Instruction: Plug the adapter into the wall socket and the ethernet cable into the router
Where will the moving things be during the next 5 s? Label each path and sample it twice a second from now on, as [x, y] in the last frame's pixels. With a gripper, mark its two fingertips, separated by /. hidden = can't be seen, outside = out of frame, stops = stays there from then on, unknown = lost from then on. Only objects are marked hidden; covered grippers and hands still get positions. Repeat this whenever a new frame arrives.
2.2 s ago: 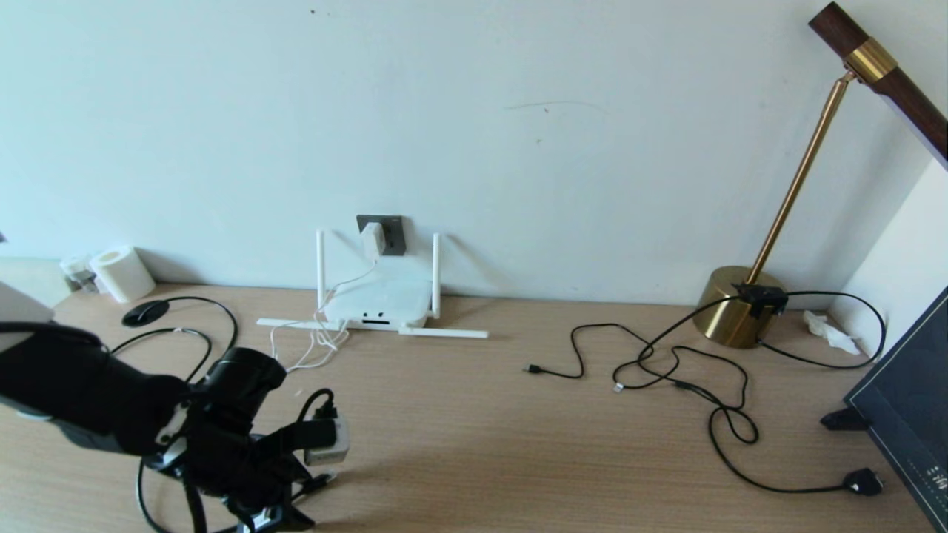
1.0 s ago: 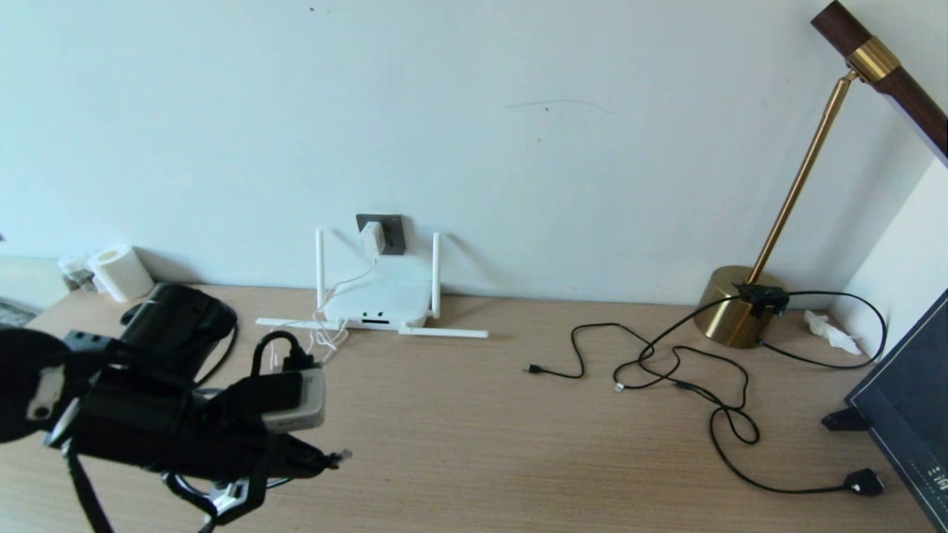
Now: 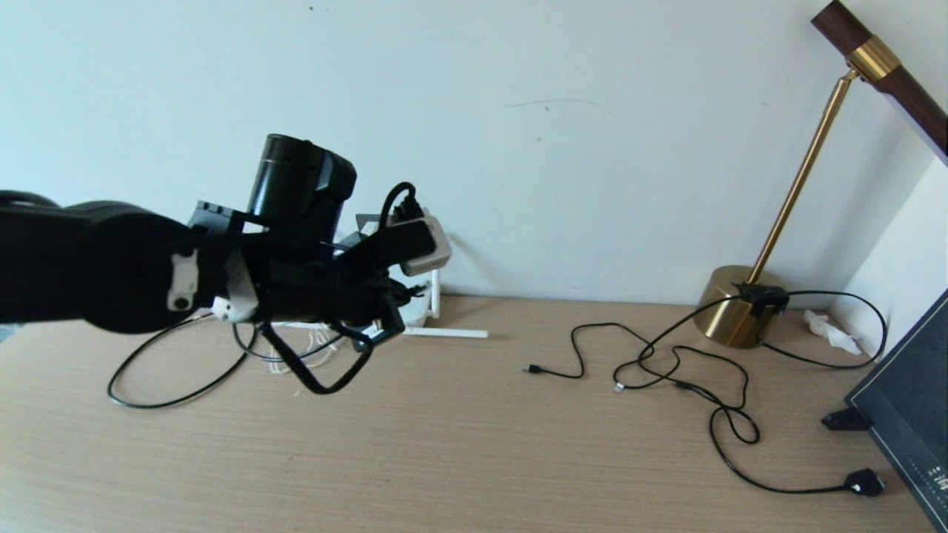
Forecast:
black ethernet cable: [227, 341] [250, 346] [268, 349] [275, 347] [289, 346] [313, 338] [328, 338] [342, 340] [355, 342] [364, 345] [364, 349]
robot's left gripper: [397, 290]/[398, 292] [421, 297]/[422, 301] [433, 313]/[434, 317] [442, 322]/[442, 326] [485, 310]/[485, 314] [544, 294]/[544, 298] [570, 305]/[571, 308] [591, 307]/[592, 311] [612, 309]/[613, 313] [626, 324]/[626, 328] [616, 336]/[616, 340]
robot's right gripper: outside outside [871, 408]/[870, 407] [761, 348]/[761, 349] [728, 321]/[729, 321] [694, 318]/[694, 318] [671, 315]/[677, 318] [663, 323]/[673, 331] [652, 332]/[659, 335] [655, 318]/[660, 321] [670, 339]/[670, 341]

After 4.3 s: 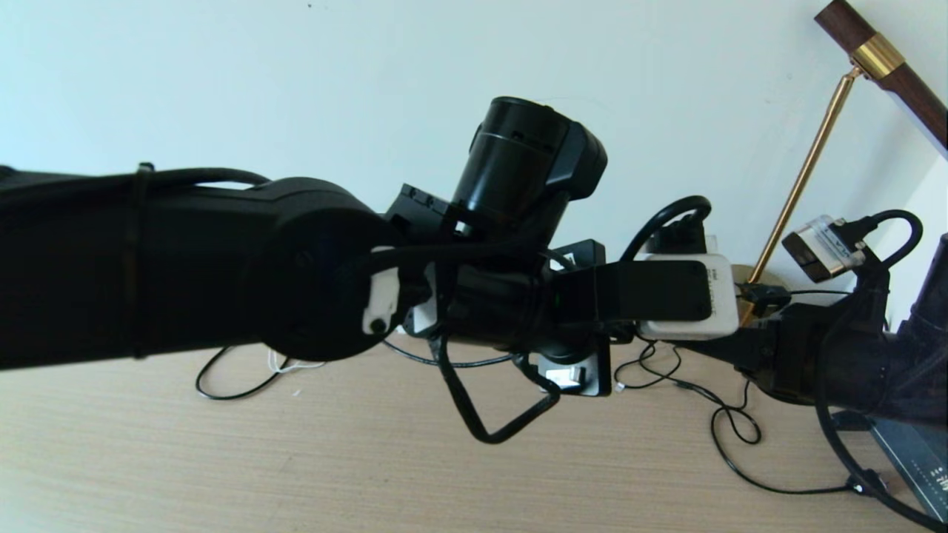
robot's left gripper: [626, 318]/[627, 322] [617, 339]/[617, 343] [610, 342]/[610, 346] [602, 346]/[602, 350] [596, 347]/[597, 351] [599, 344]/[599, 348] [603, 341]/[604, 345] [601, 353]/[602, 357] [600, 344]/[600, 348] [595, 329]/[594, 333] [595, 332]/[595, 336]
robot's right gripper: [651, 322]/[657, 325] [667, 337]/[668, 339] [670, 350]/[670, 349] [660, 375]/[659, 368] [654, 375]/[654, 367] [646, 373]/[650, 369] [632, 355]/[639, 357] [621, 342]/[635, 347] [608, 361]/[625, 359] [607, 374]/[625, 369] [611, 372]/[628, 367]

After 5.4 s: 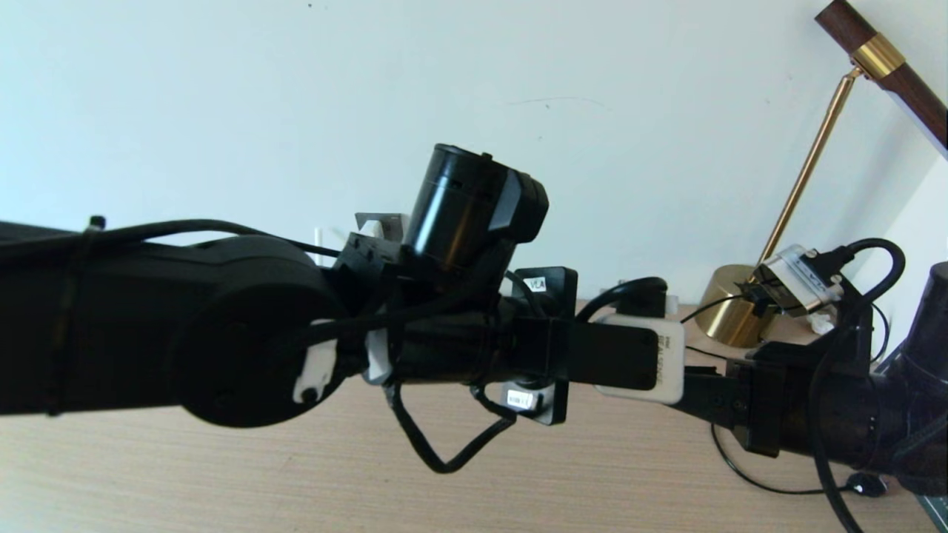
robot's left gripper: [595, 333]/[595, 337] [593, 334]/[592, 338] [602, 329]/[601, 333] [622, 334]/[622, 338] [619, 330]/[618, 334] [614, 333]/[614, 337] [607, 336]/[607, 341] [609, 337]/[609, 341] [608, 340]/[608, 344] [613, 311]/[610, 373] [554, 302]/[550, 405]
robot's right gripper: [612, 368]/[629, 363] [612, 362]/[629, 358] [616, 360]/[625, 358] [623, 353]/[624, 353] [625, 378]/[628, 377] [627, 361]/[642, 357] [622, 343]/[641, 341] [624, 338]/[634, 337] [626, 337]/[628, 337] [626, 340]/[628, 340] [640, 316]/[641, 319]

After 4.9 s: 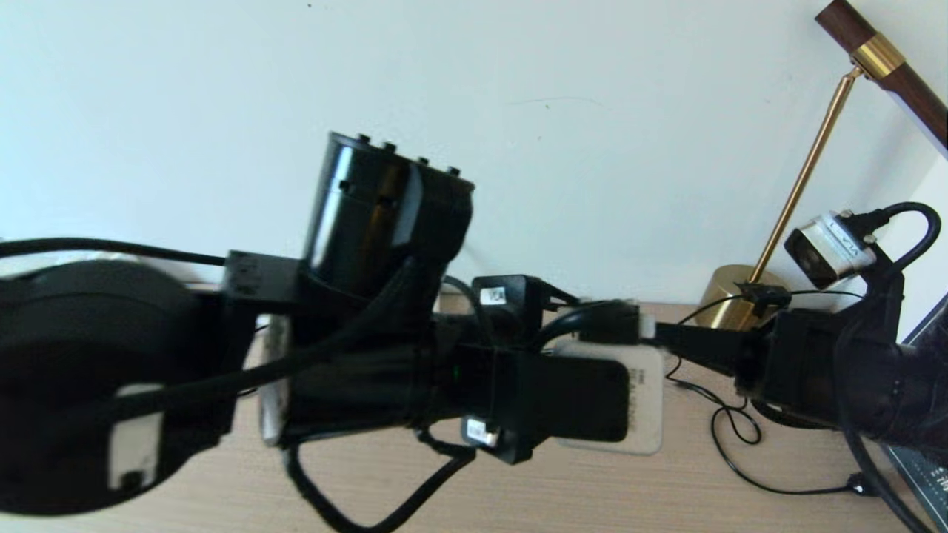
black ethernet cable: [361, 352] [356, 347] [361, 335] [367, 338] [373, 341] [380, 341] [387, 342] [385, 342] [384, 344] [378, 348] [350, 363]
robot's left gripper: [572, 296]/[569, 396] [508, 250]/[512, 370] [563, 216]/[565, 349] [653, 222]/[641, 372] [663, 218]/[657, 365] [647, 197]/[654, 340] [626, 197]/[635, 334] [646, 208]/[653, 349] [664, 214]/[668, 359] [670, 267]/[671, 334] [691, 310]/[691, 317]
robot's right gripper: [638, 324]/[639, 326] [623, 299]/[624, 307] [640, 262]/[639, 273] [642, 263]/[641, 275] [660, 276]/[658, 289] [680, 274]/[677, 288] [690, 279]/[687, 293] [684, 280]/[681, 294] stops

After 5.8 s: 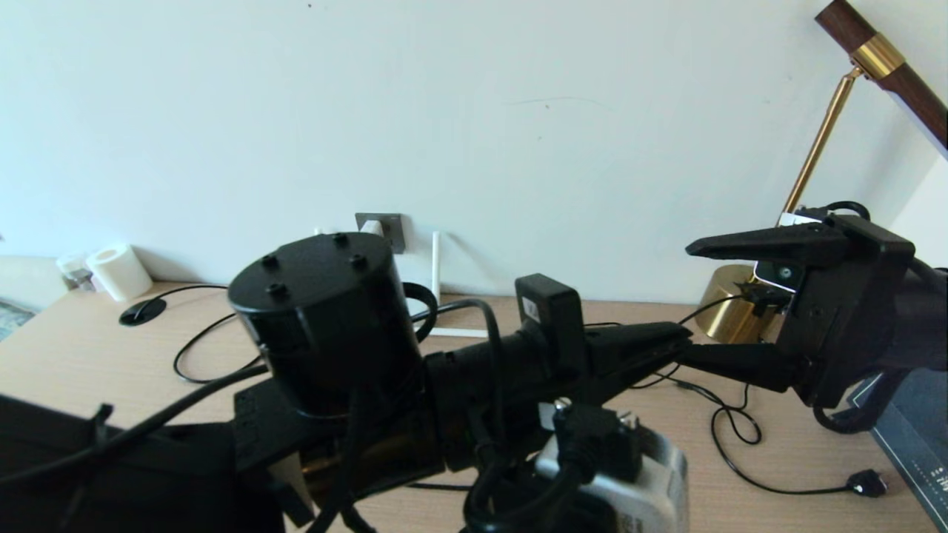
robot's left gripper: [676, 323]/[676, 327] [467, 384]/[468, 388] [407, 428]/[407, 431] [422, 436]/[421, 439] [433, 431]/[432, 434] [445, 432]/[444, 435] [456, 438]/[455, 441] [467, 461]/[466, 464] [474, 474]/[466, 489] [486, 437]/[461, 488] [489, 428]/[465, 492]
robot's right gripper: [695, 243]/[671, 344] [657, 288]/[647, 369] [690, 340]/[689, 395] [723, 355]/[717, 400] [717, 356]/[719, 399] [725, 375]/[727, 401] [745, 410]/[745, 411] [764, 423]/[764, 424] [760, 425]/[760, 425] [753, 424]/[753, 425] [769, 421]/[769, 422]

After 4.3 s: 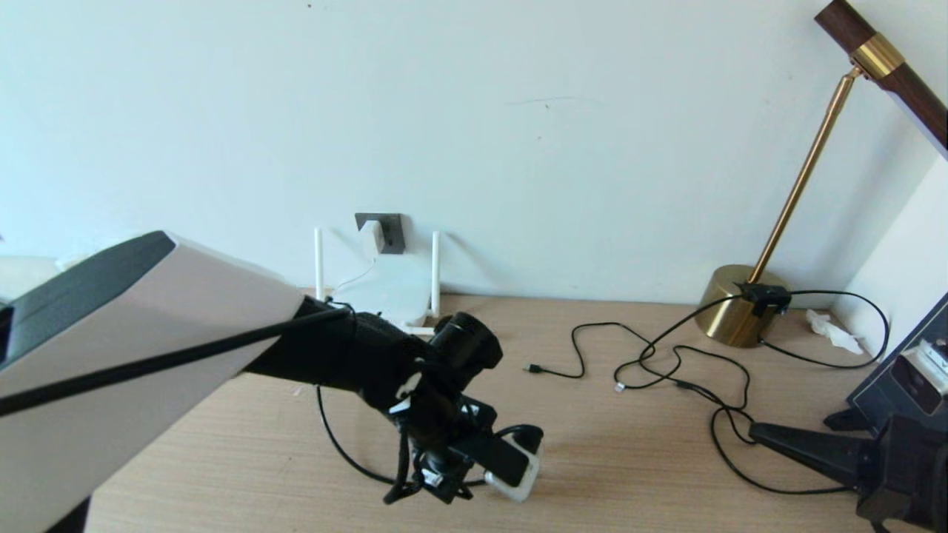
black ethernet cable: [302, 385] [302, 385] [302, 385] [302, 385] [302, 378] [307, 355] [329, 330] [352, 329] [369, 333] [383, 338] [386, 339]
robot's left gripper: [489, 445]/[468, 488] [490, 425]/[464, 485] [487, 435]/[463, 502] [479, 454]/[466, 492] [475, 472]/[474, 474] [494, 405]/[494, 408] [554, 319]/[554, 322] [595, 326]/[595, 329] [597, 342]/[597, 346] [644, 345]/[643, 349] [650, 346]/[649, 350]
robot's right gripper: [754, 425]/[754, 425] [767, 419]/[767, 420] [772, 423]/[772, 423] [771, 428]/[771, 429] [771, 428]/[771, 429] [782, 386]/[782, 387] [813, 358]/[813, 359] [809, 387]/[808, 389] [764, 376]/[750, 398] [736, 356]/[725, 365] [722, 359]/[707, 366]

